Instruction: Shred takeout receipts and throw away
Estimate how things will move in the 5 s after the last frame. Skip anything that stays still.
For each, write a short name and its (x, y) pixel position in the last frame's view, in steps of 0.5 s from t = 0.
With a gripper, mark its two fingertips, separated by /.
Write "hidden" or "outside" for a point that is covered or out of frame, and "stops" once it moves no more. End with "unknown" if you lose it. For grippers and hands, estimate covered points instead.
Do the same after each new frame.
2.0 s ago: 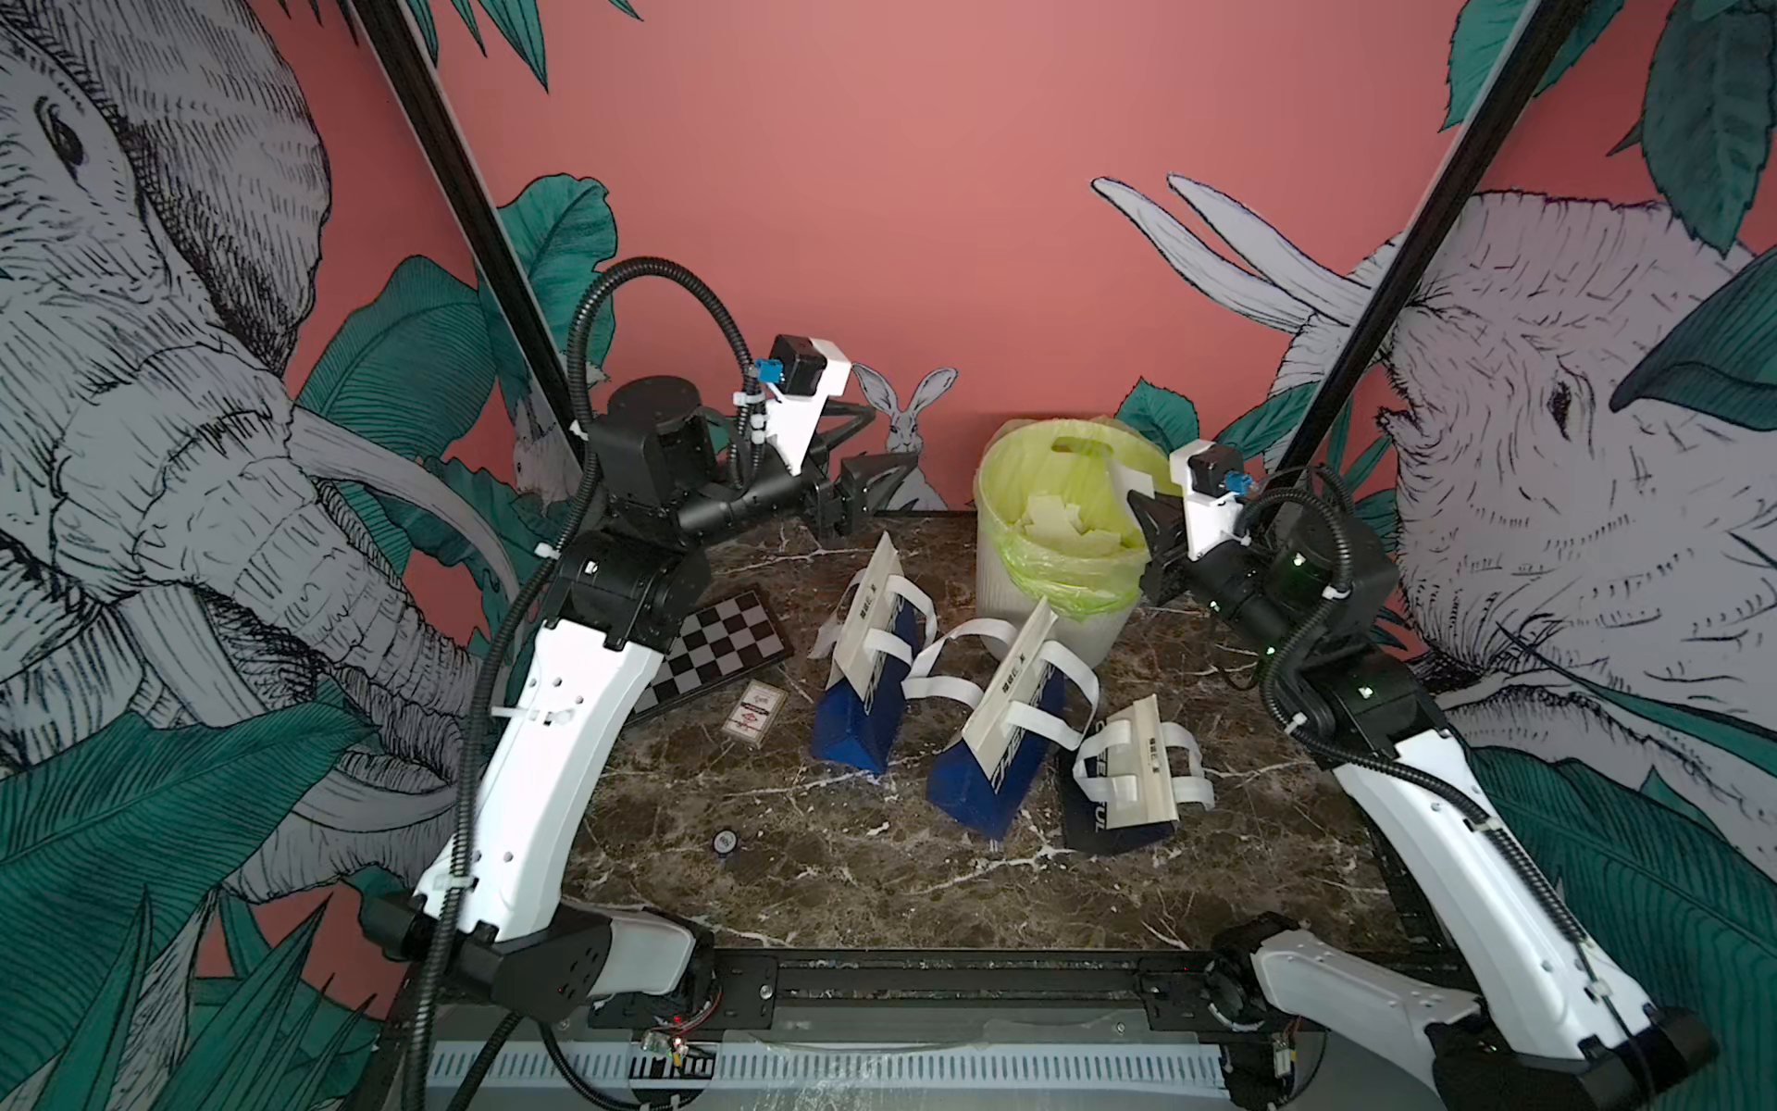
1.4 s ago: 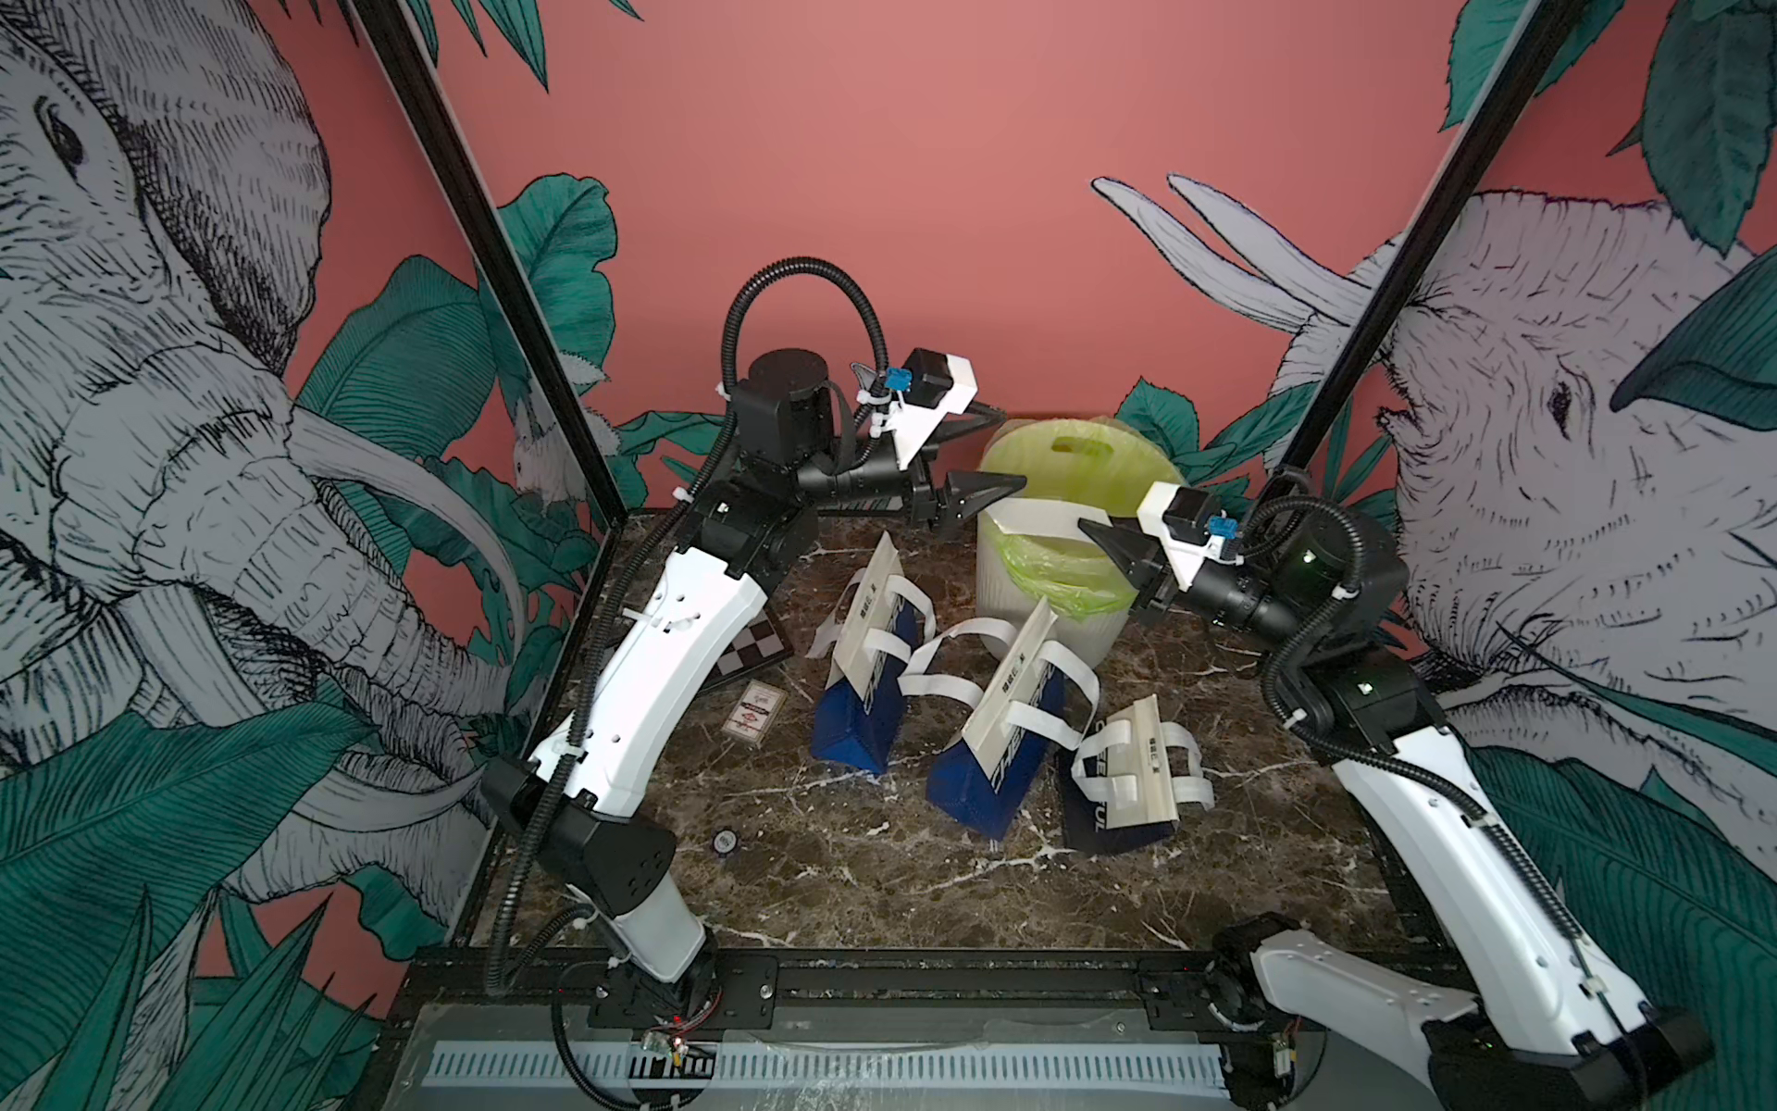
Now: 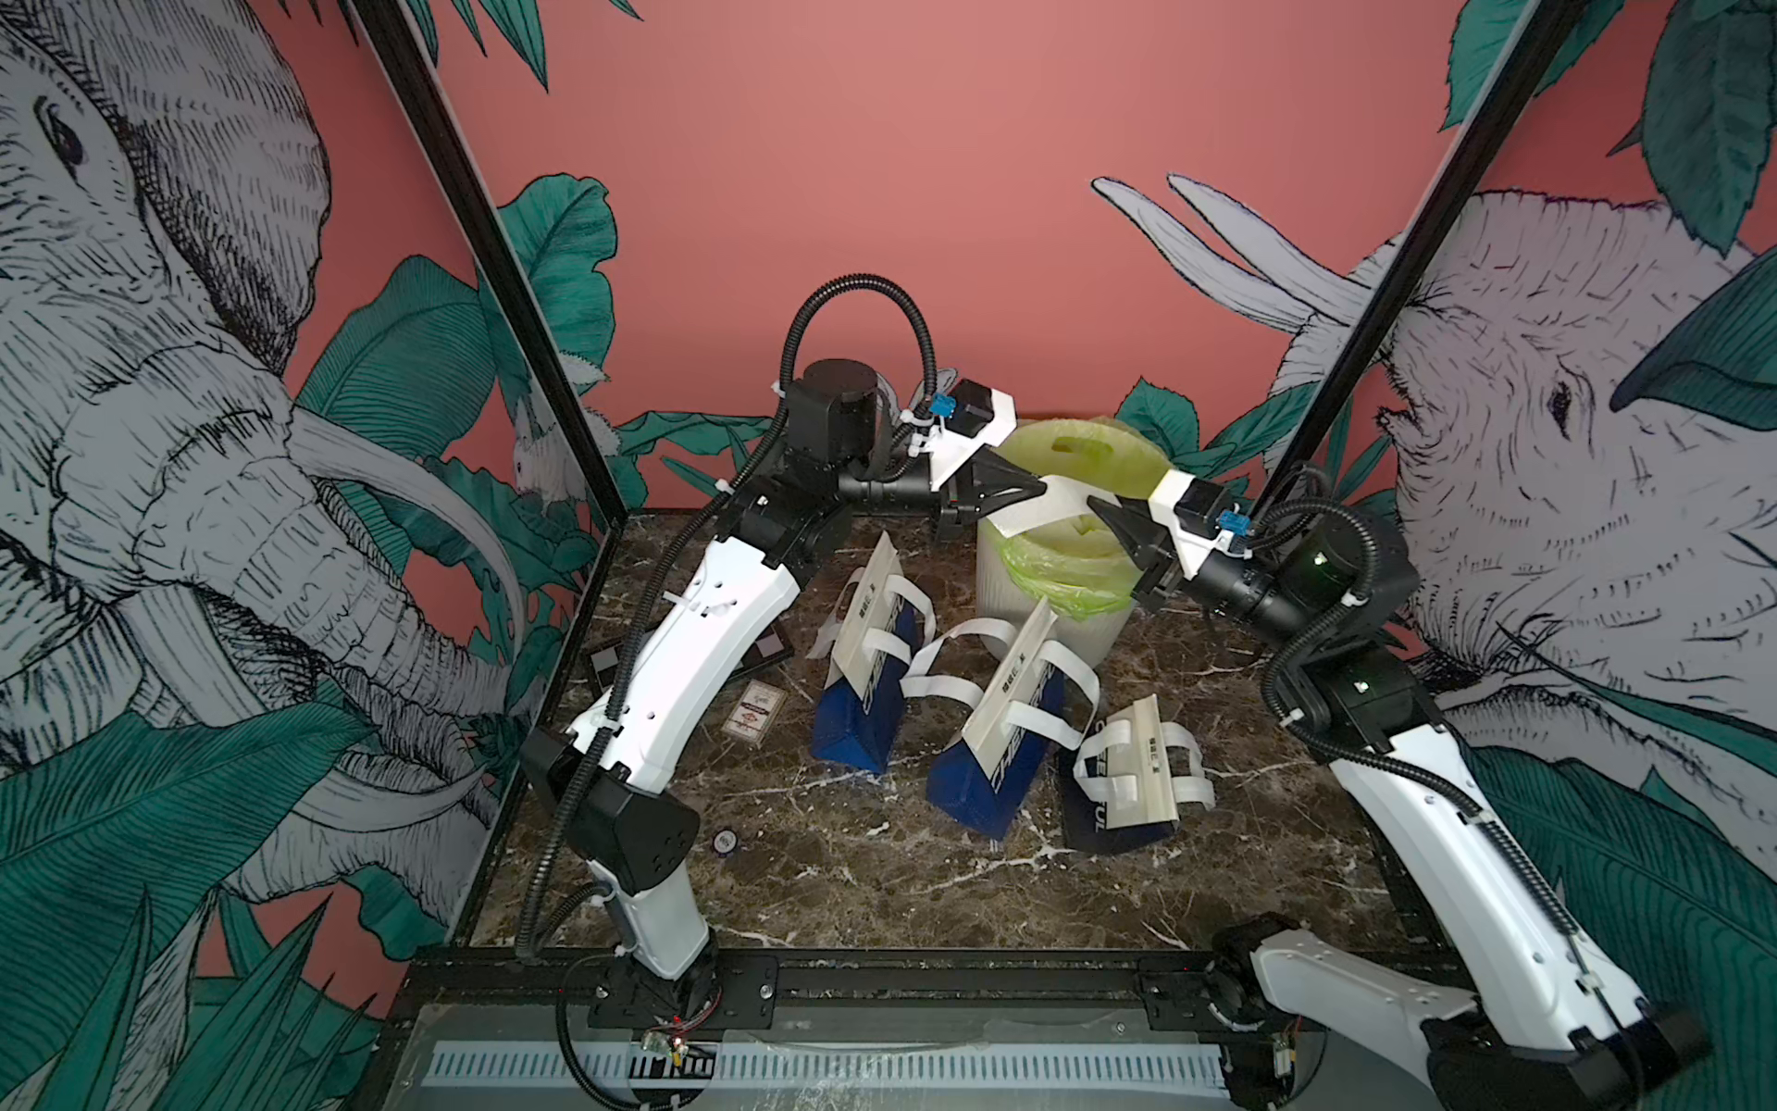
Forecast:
white paper receipt: (1055, 506) (1062, 526) (1068, 544) (1067, 542) (1061, 542) (1052, 547) (1047, 554) (1047, 563) stops
robot's left gripper: (1045, 488)/(1045, 489) (1067, 531)/(1067, 532) (1063, 544)/(1063, 545) (1067, 548)/(1067, 549) (1074, 532)/(1075, 533) (1072, 517)/(1072, 517) (1031, 542)/(1031, 543) (1040, 557)/(1041, 559) stops
robot's right gripper: (1088, 500)/(1089, 498) (1080, 538)/(1102, 497) (1073, 559)/(1082, 537) (1075, 546)/(1076, 544) (1081, 555)/(1082, 553) (1085, 562)/(1086, 560) (1067, 600)/(1084, 560) (1052, 581)/(1066, 549) (1049, 567)/(1054, 554) (1046, 571)/(1050, 561) (1048, 573)/(1049, 570)

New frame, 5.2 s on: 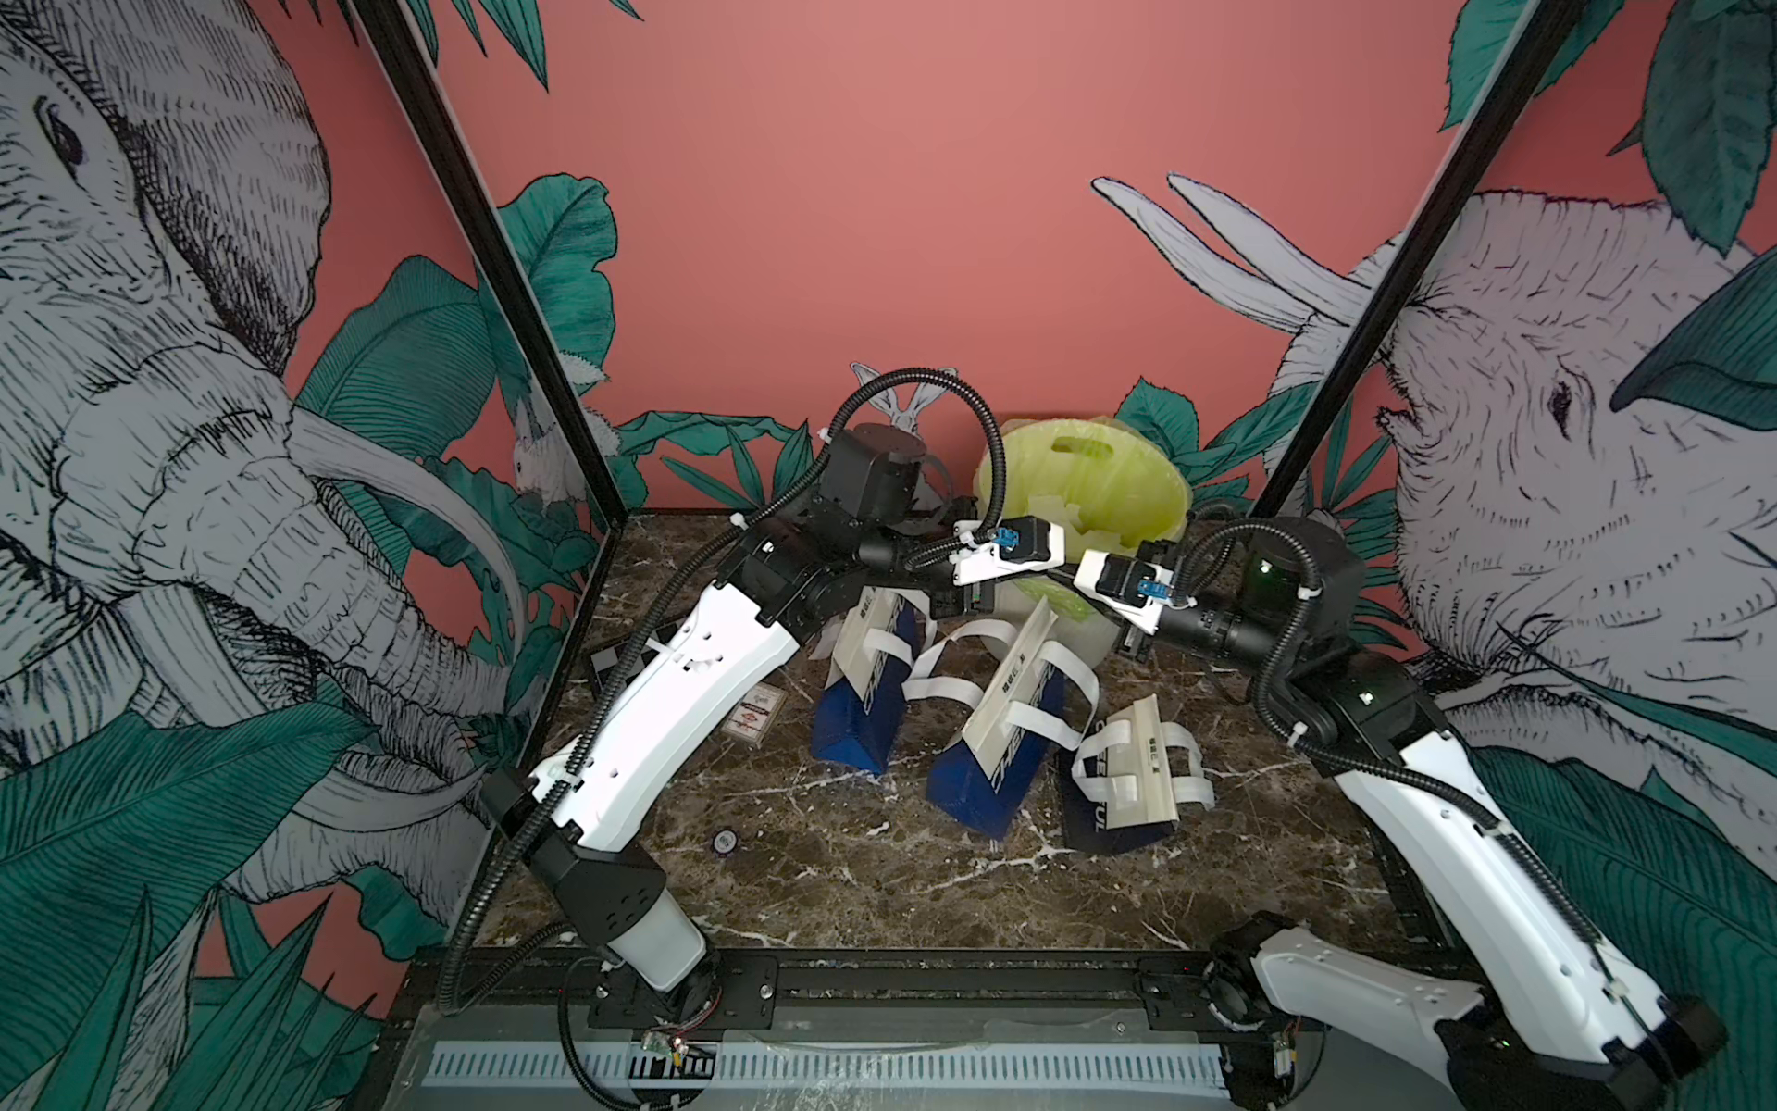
white paper receipt: (1047, 569) (1044, 567) (1027, 563) (1032, 535) (1023, 517) (1049, 505) (1060, 491) (1072, 476) (1063, 496) (1047, 531) (1044, 525)
robot's left gripper: (1045, 570)/(1045, 571) (1046, 567)/(1046, 568) (1041, 536)/(1041, 537) (1023, 486)/(1023, 487) (999, 488)/(999, 490) (1015, 483)/(1015, 484) (1027, 479)/(1027, 480) (1033, 467)/(1033, 468) (992, 448)/(1028, 516) (1053, 488)/(1072, 565) (1069, 496)/(1083, 546)
robot's right gripper: (1048, 576)/(1051, 568) (1050, 569)/(1051, 567) (1049, 570)/(1050, 568) (1043, 597)/(1043, 595) (1059, 561)/(1129, 507) (1062, 503)/(1105, 472) (1054, 494)/(1077, 465) (1056, 484)/(1065, 467) (1063, 501)/(1065, 499) (1052, 531)/(1053, 528) (1048, 524)/(1049, 522)

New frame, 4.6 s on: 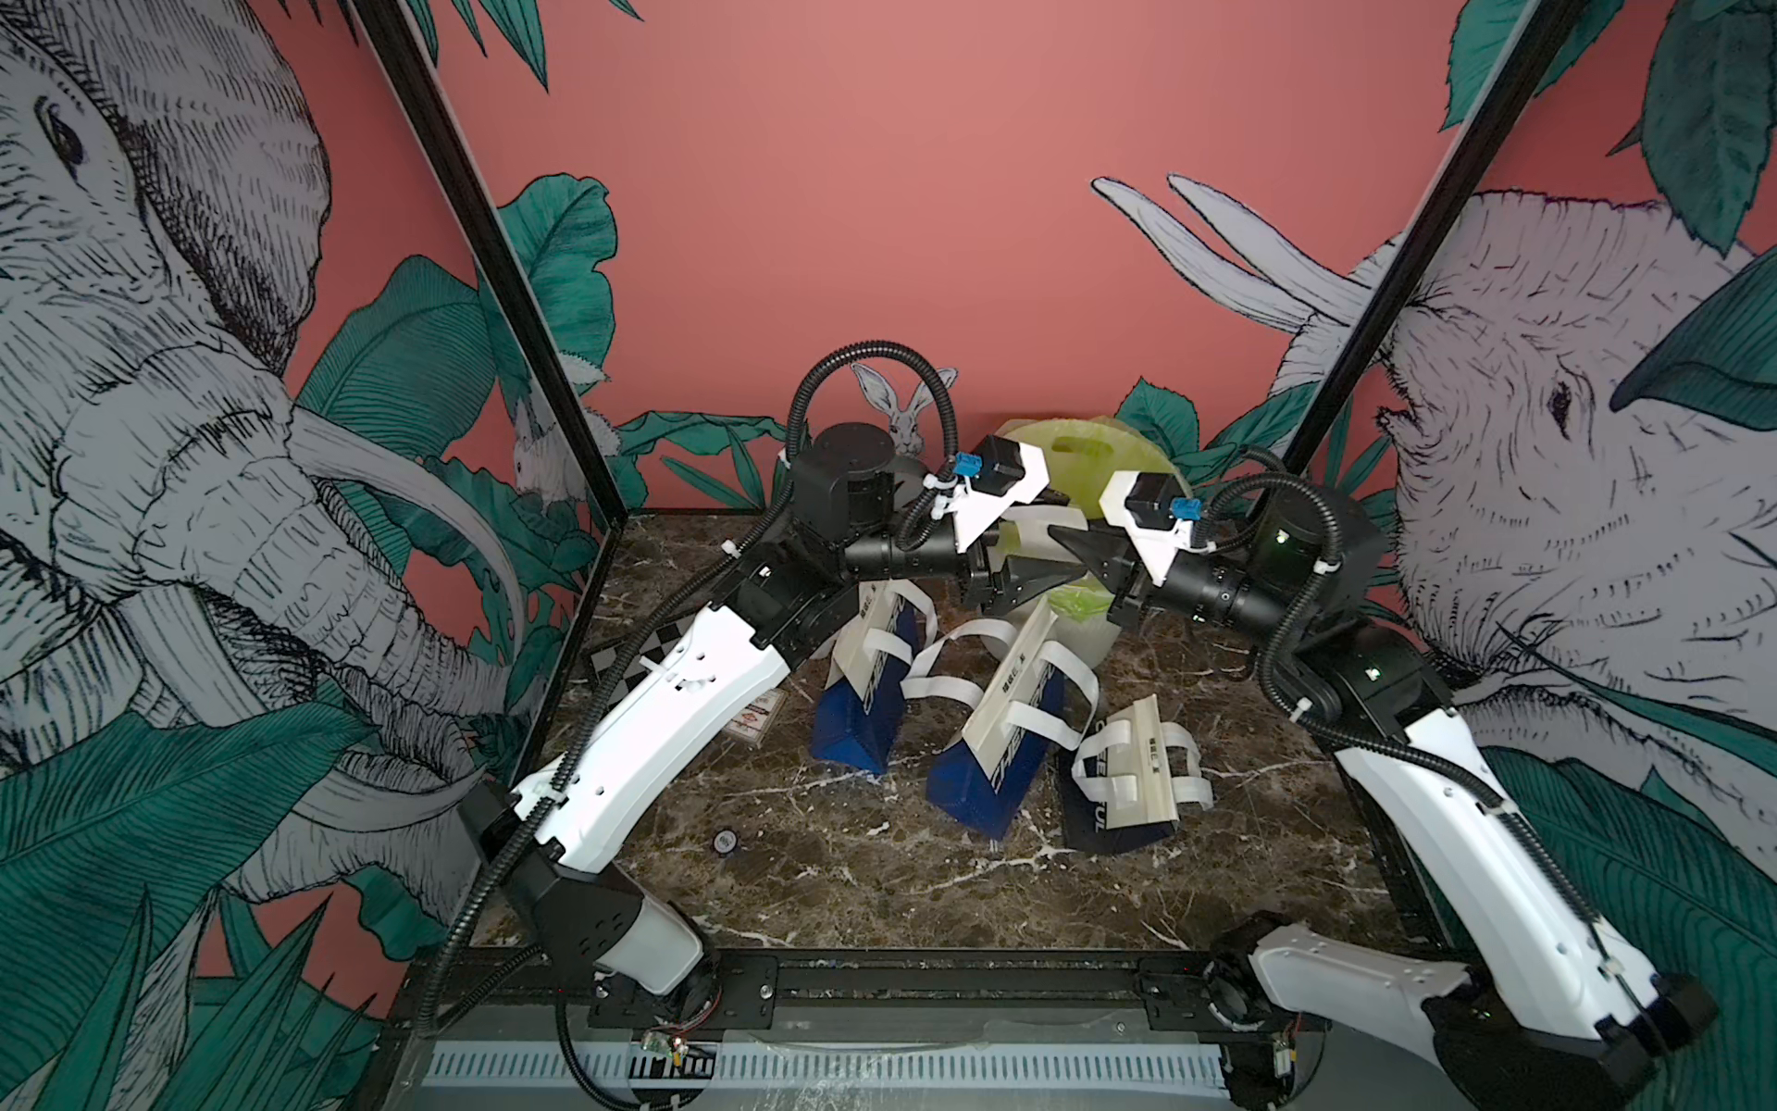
white paper receipt: (1044, 531) (1044, 524) (1046, 520) (1049, 506) (1028, 498) (1126, 483) (1139, 437) (1128, 443) (1128, 455) (1113, 463) (1091, 471)
robot's left gripper: (1065, 501)/(1081, 566) (1071, 492)/(1085, 540) (1081, 496)/(1088, 520) (1086, 492)/(1087, 493) (1024, 434)/(1025, 435) (1003, 396)/(1004, 396) (1079, 437)/(1085, 434) (1076, 440)/(1093, 430) (1074, 417)/(1095, 423) (1086, 464)/(1103, 496) (1112, 498)/(1117, 514)
robot's right gripper: (1048, 530)/(1049, 528) (1048, 525)/(1049, 522) (1046, 527)/(1047, 524) (1047, 514)/(1048, 512) (1032, 504)/(1034, 502) (1127, 473)/(1129, 472) (1168, 407)/(1169, 408) (1152, 418)/(1153, 418) (1149, 434)/(1150, 434) (1124, 445)/(1124, 445) (1100, 452)/(1101, 451)

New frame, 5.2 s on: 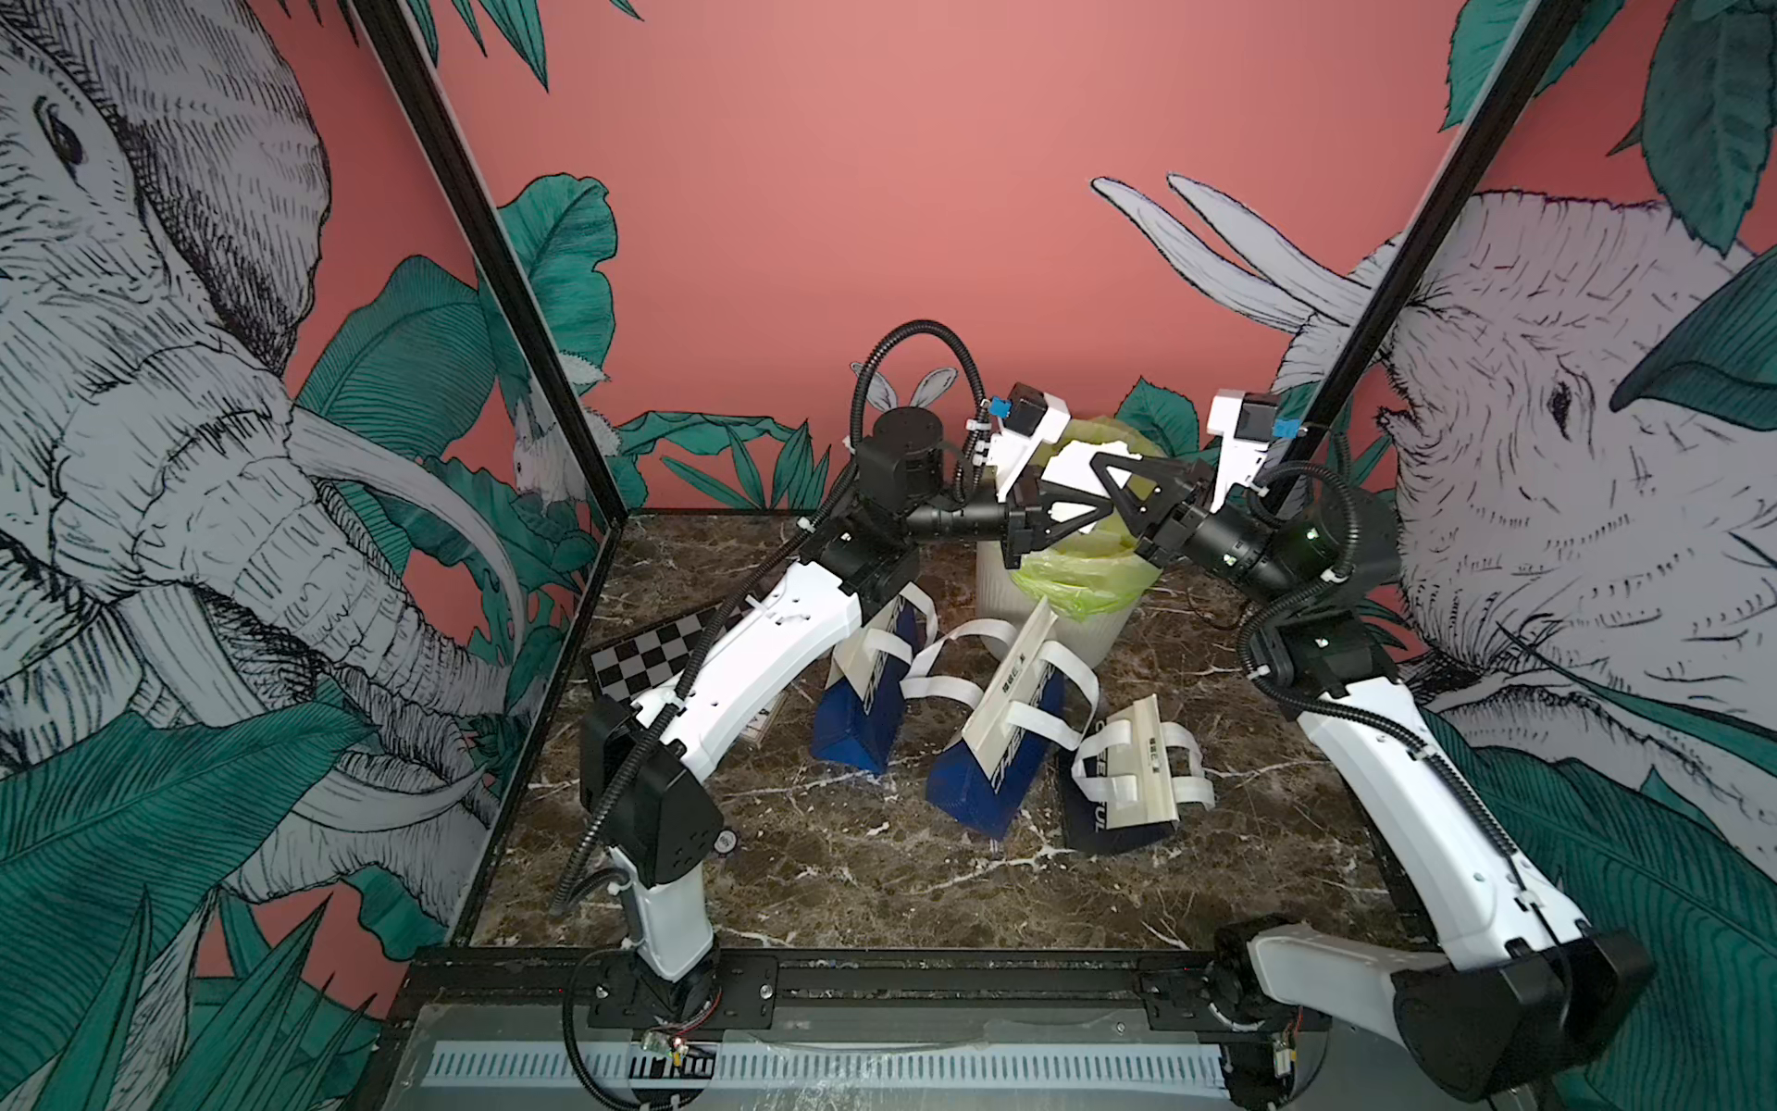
white paper receipt: (1088, 475) (1100, 475) (1120, 487) (1128, 496) (1114, 522) (1100, 540) stops
robot's left gripper: (1112, 506)/(1113, 508) (1107, 496)/(1108, 497) (1006, 427)/(1007, 428) (1084, 484)/(1085, 484) (1063, 471)/(1094, 502) (1013, 452)/(1047, 470) (998, 442)/(1031, 458) (938, 462)/(990, 493) (812, 494)/(894, 535) (765, 523)/(842, 550) (603, 648)/(683, 627)
robot's right gripper: (1094, 457)/(1095, 456) (1089, 465)/(1090, 464) (1103, 481)/(1104, 480) (1120, 490)/(1121, 490) (1104, 490)/(1138, 491) (1109, 493)/(1140, 494) (1115, 524)/(1156, 518) (1152, 543)/(1215, 523) (1146, 640)/(1209, 597) (1230, 628)/(1317, 608) (1206, 664)/(1280, 669)

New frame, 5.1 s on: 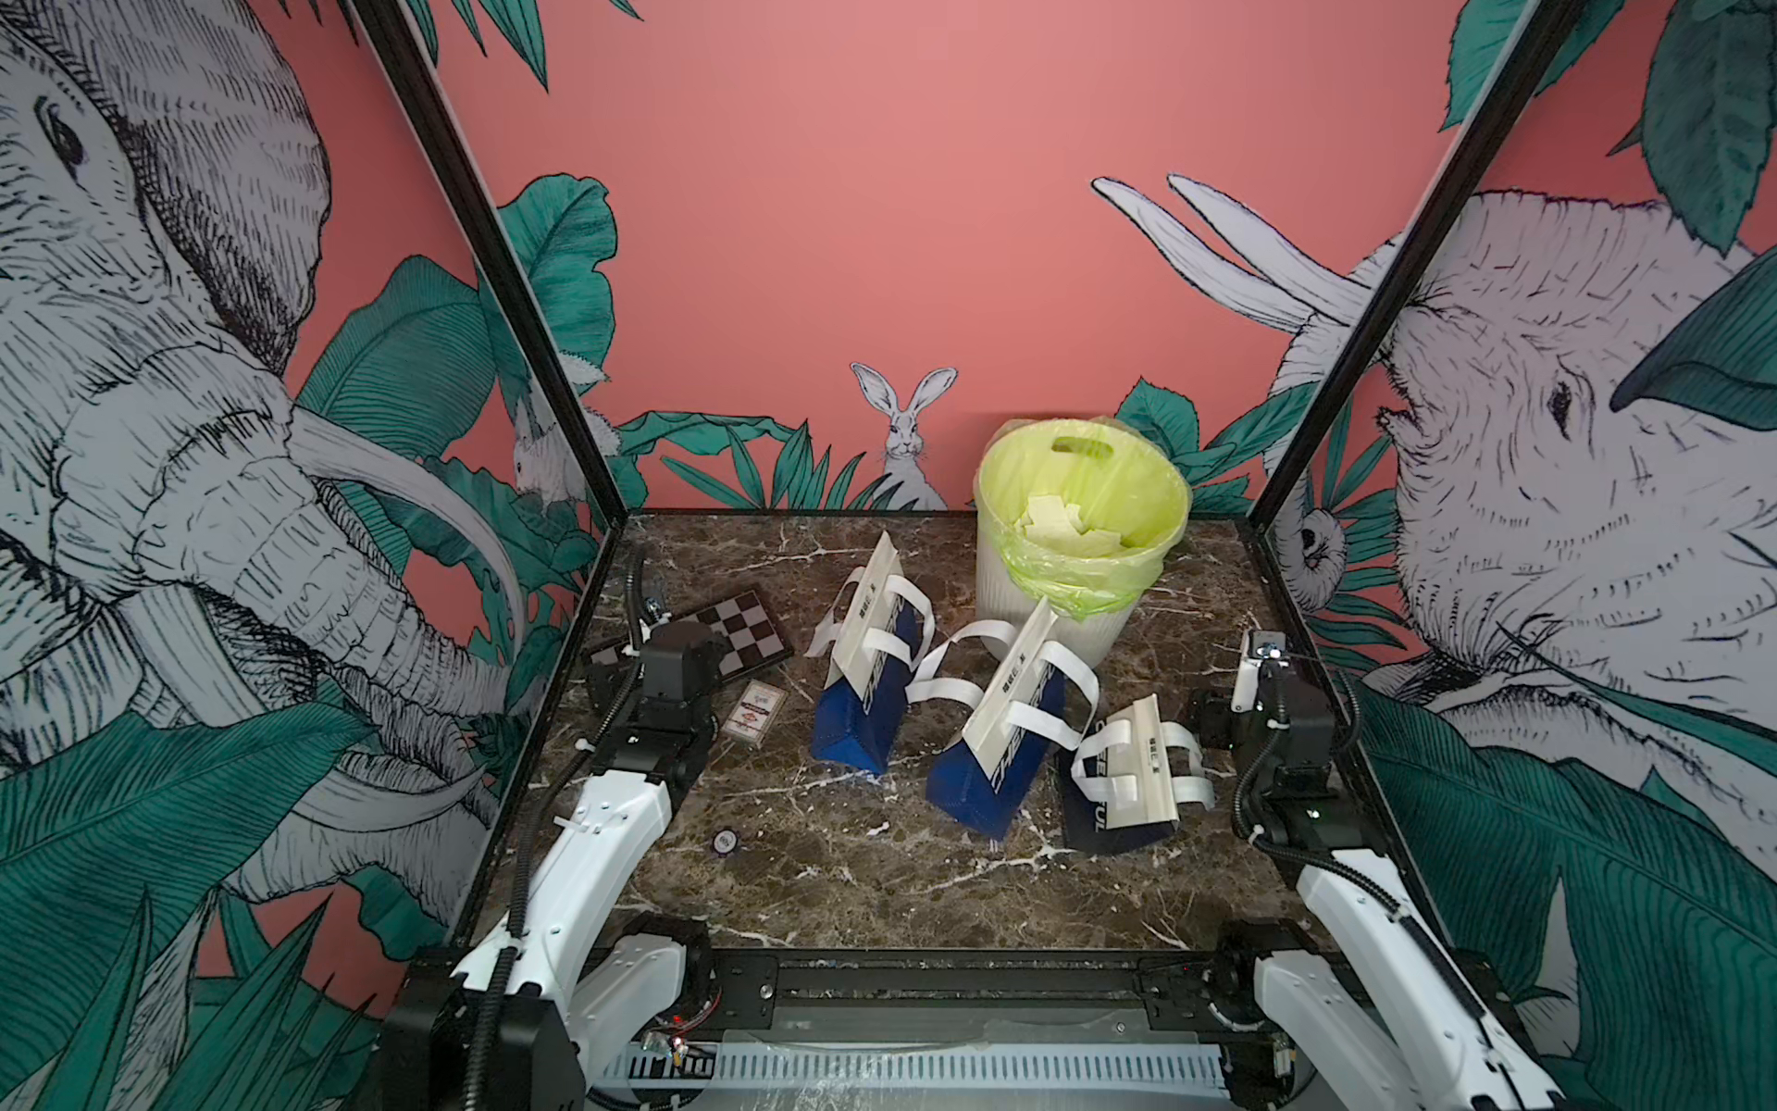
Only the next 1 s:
robot's left gripper: (601, 667)/(680, 647) (619, 715)/(692, 702) (682, 675)/(749, 677)
robot's right gripper: (1204, 678)/(1276, 685) (1173, 714)/(1236, 721) (1148, 676)/(1213, 678)

